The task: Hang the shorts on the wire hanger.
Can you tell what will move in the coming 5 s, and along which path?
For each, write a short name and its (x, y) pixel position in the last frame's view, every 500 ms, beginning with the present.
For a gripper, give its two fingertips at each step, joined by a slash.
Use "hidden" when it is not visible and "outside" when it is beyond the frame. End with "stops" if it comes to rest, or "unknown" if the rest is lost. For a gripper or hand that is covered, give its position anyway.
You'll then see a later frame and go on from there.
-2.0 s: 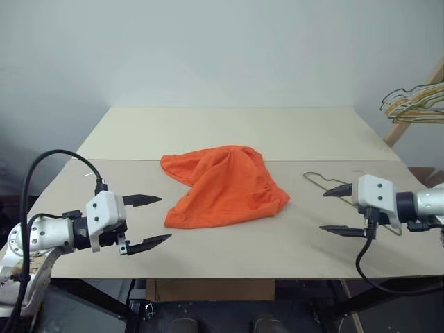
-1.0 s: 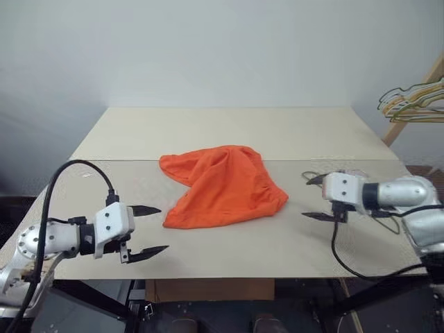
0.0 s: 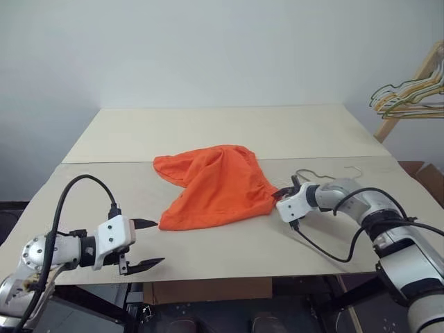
orange shorts: (218, 189) (218, 189) (216, 190) (216, 190) (213, 194) (212, 183) (205, 89) (210, 192) (210, 203) (208, 207) (207, 210)
green wire hanger: (344, 190) (344, 190) (338, 187) (336, 187) (344, 191) (352, 193) (328, 182) (338, 189) stops
left gripper: (159, 223)/(165, 258) (159, 212)/(163, 243) (164, 212)/(168, 240) (164, 228)/(165, 230) (156, 216)/(156, 219) (153, 166)/(155, 169) (108, 69)/(111, 73) (136, 242)/(136, 245) (143, 255)/(144, 262) (147, 251)/(144, 290) (165, 194)/(166, 236)
right gripper: (271, 195)/(274, 200) (270, 197)/(271, 200) (269, 197)/(271, 200) (268, 196)/(270, 199) (267, 196)/(267, 199) (259, 155)/(259, 157) (293, 67)/(293, 71) (269, 219)/(270, 223) (275, 227)/(279, 234) (307, 204)/(310, 235) (341, 167)/(327, 189)

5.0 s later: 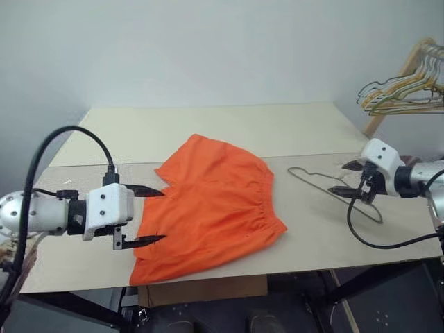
orange shorts: (207, 210) (203, 206) (204, 202) (210, 198) (210, 198) (210, 198) (206, 202) (201, 207) (192, 211) (189, 213) (189, 213)
green wire hanger: (335, 187) (335, 177) (339, 172) (345, 173) (340, 178) (343, 189) (326, 157) (303, 117) (282, 109) (268, 108) (265, 109)
left gripper: (165, 194)/(166, 236) (180, 182)/(183, 221) (184, 188)/(188, 227) (175, 202)/(182, 240) (178, 199)/(185, 237) (178, 196)/(184, 234) (193, 144)/(211, 173) (213, 81)/(244, 100) (215, 82)/(244, 93) (224, 87)/(247, 96) (235, 93)/(243, 96)
right gripper: (341, 167)/(327, 189) (341, 165)/(326, 184) (333, 165)/(317, 181) (321, 175)/(309, 182) (308, 187)/(305, 189) (320, 184)/(318, 187) (305, 156)/(302, 158) (286, 121)/(283, 122) (265, 120)/(262, 122) (250, 122)/(247, 123) (249, 123)/(243, 124)

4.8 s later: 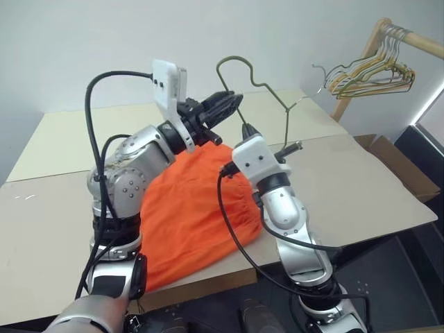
orange shorts: (189, 213) (189, 213) (192, 212) (195, 210) (198, 209) stops
green wire hanger: (266, 108) (265, 110) (234, 106) (203, 102) (193, 100) (199, 105) (205, 106) (229, 94) (304, 182) (314, 208) (304, 213)
left gripper: (234, 92)/(243, 95) (236, 94)/(243, 96) (194, 87)/(200, 90) (152, 79)/(156, 83) (136, 76)/(139, 79) (141, 81)/(145, 85) (157, 103)/(162, 108) (176, 151)/(186, 162) (193, 184)/(201, 211) (196, 193)/(203, 224) (195, 195)/(203, 225)
right gripper: (248, 123)/(243, 124) (250, 122)/(243, 125) (250, 144)/(244, 151) (249, 166)/(245, 178) (239, 176)/(237, 190) (230, 180)/(228, 189) (229, 181)/(228, 186) (243, 176)/(241, 178) (315, 235)/(314, 237) (323, 250)/(322, 252) (317, 256)/(316, 258)

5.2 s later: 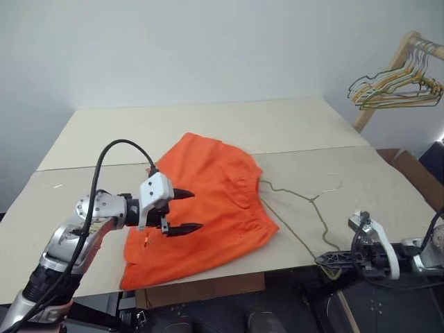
orange shorts: (196, 212) (191, 216) (196, 214) (201, 212) (203, 210) (197, 213) (192, 218) (190, 220) (191, 220) (189, 219) (181, 215)
green wire hanger: (300, 214) (291, 204) (287, 197) (282, 189) (273, 181) (255, 176) (237, 174) (231, 176) (229, 176) (223, 170) (212, 161)
left gripper: (195, 195)/(203, 225) (194, 196)/(201, 226) (194, 196)/(202, 226) (196, 195)/(204, 225) (200, 187)/(206, 216) (207, 155)/(205, 185) (213, 142)/(206, 170) (209, 158)/(206, 173) (202, 163)/(203, 171) (196, 157)/(198, 164) (185, 148)/(187, 157)
right gripper: (316, 259)/(314, 261) (305, 244)/(304, 246) (299, 235)/(298, 237) (291, 226)/(290, 228) (283, 218)/(282, 220) (279, 211)/(278, 213) (272, 204)/(270, 206) (268, 203)/(267, 205) (271, 197)/(268, 202) (280, 182)/(271, 197) (259, 218)/(250, 224)

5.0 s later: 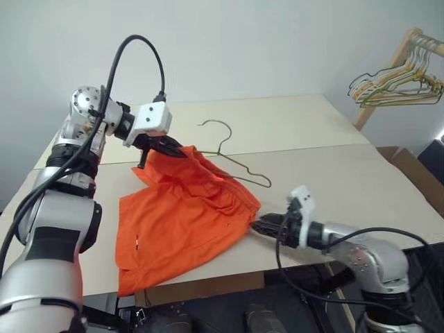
orange shorts: (181, 215) (180, 216) (187, 215) (200, 220) (207, 221) (215, 220) (221, 217) (222, 217) (223, 218) (225, 220) (229, 219)
green wire hanger: (212, 161) (210, 163) (205, 165) (206, 171) (203, 178) (210, 179) (215, 175) (217, 172) (219, 170) (223, 174) (229, 172)
left gripper: (185, 148)/(187, 157) (182, 151)/(185, 159) (176, 153)/(178, 161) (174, 158)/(177, 167) (173, 165)/(176, 173) (177, 163)/(180, 171) (186, 160)/(188, 167) (188, 159)/(191, 166) (191, 157)/(194, 165) (196, 159)/(198, 167) (197, 156)/(198, 167)
right gripper: (259, 218)/(250, 224) (243, 218)/(242, 220) (258, 210)/(257, 213) (276, 205)/(276, 207) (286, 206)/(285, 209) (291, 191)/(290, 194) (272, 178)/(271, 182) (268, 171)/(265, 179) (272, 171)/(267, 188) (270, 173)/(261, 190) (270, 182)/(263, 190)

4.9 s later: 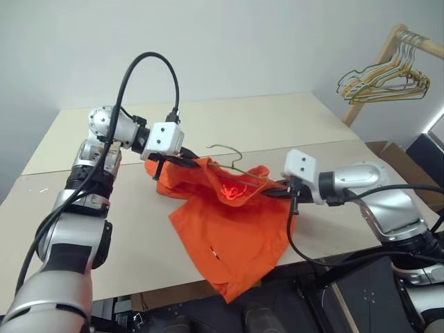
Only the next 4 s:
orange shorts: (227, 221) (239, 207) (272, 192) (337, 179) (395, 174) (404, 178) (399, 185) (394, 189) (388, 192)
green wire hanger: (226, 176) (241, 157) (292, 130) (381, 119) hidden hidden hidden hidden hidden
left gripper: (199, 159)/(201, 167) (190, 143)/(190, 166) (188, 94)/(199, 131) (192, 96)/(211, 131) (205, 97)/(227, 130) (211, 104)/(233, 138) (218, 115)/(235, 157) stops
right gripper: (268, 185)/(261, 193) (278, 173)/(273, 178) (318, 160)/(315, 163) (390, 151)/(389, 155) outside outside outside outside outside

